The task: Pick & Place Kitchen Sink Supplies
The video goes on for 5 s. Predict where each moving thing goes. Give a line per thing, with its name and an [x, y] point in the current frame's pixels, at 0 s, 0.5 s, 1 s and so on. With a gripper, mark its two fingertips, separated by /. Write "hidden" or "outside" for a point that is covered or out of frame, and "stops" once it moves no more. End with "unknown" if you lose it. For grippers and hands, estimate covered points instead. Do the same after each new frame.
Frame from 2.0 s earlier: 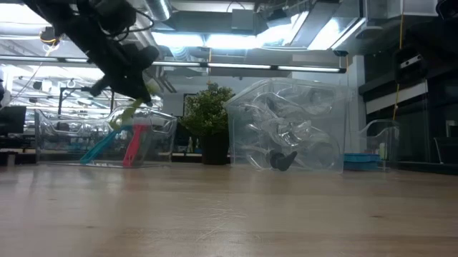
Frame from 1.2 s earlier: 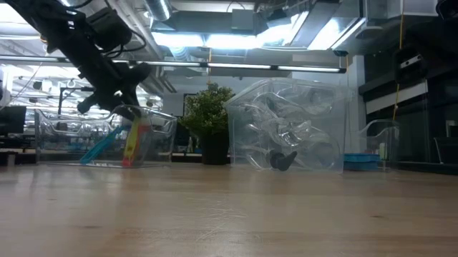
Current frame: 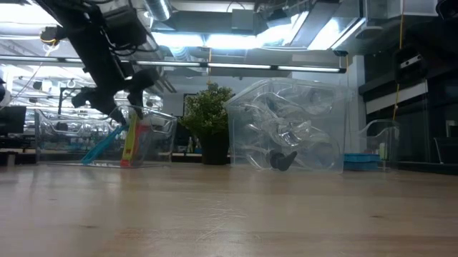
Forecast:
yellow-green dish brush: [132, 137] [124, 136] [116, 136] stops
robot's left gripper: [127, 123]/[144, 118] [113, 126]/[131, 123] [114, 117]/[131, 112] [137, 88]/[151, 76] [160, 58]/[168, 49] [170, 61]/[179, 51] [178, 16]/[184, 6] [160, 8]/outside [139, 20]/[134, 6] [125, 19]/[117, 6] [115, 33]/[106, 21]

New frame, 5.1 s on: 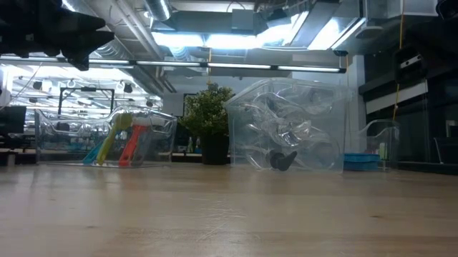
robot's left gripper: [113, 34]/[105, 23] [111, 49]/[103, 40] [114, 48]/[105, 42] [123, 64]/[119, 60] [124, 70]/[124, 70] stops

